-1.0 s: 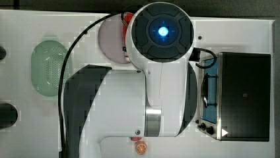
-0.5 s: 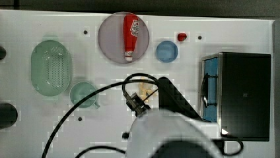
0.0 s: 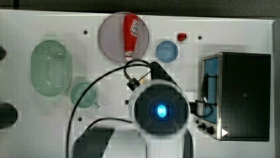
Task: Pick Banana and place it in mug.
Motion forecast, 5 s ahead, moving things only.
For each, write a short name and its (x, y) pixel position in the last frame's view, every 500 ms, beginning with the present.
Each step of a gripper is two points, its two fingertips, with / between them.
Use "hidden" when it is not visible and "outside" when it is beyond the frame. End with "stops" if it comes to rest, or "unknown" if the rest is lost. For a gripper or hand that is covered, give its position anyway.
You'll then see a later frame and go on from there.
peeled yellow banana: (146, 89) hidden hidden hidden hidden hidden hidden (147, 89) (129, 86) (89, 91) (79, 92)
gripper: (157, 113)/(138, 90) (154, 111)/(139, 97) (155, 100)/(140, 89) (153, 95)/(138, 85) (146, 98)/(138, 92) (147, 98)/(140, 93) (153, 93)/(144, 87) (157, 100)/(147, 93) (125, 107)/(114, 98) (80, 106)/(70, 99) (69, 108)/(62, 101)

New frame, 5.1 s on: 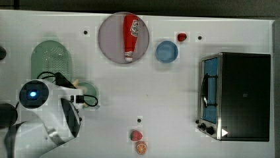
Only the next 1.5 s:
peeled yellow banana: (80, 93) (89, 92) hidden hidden
gripper: (73, 106)/(65, 99) (85, 105)/(76, 96) (88, 104)/(75, 90) (94, 106)/(80, 90)

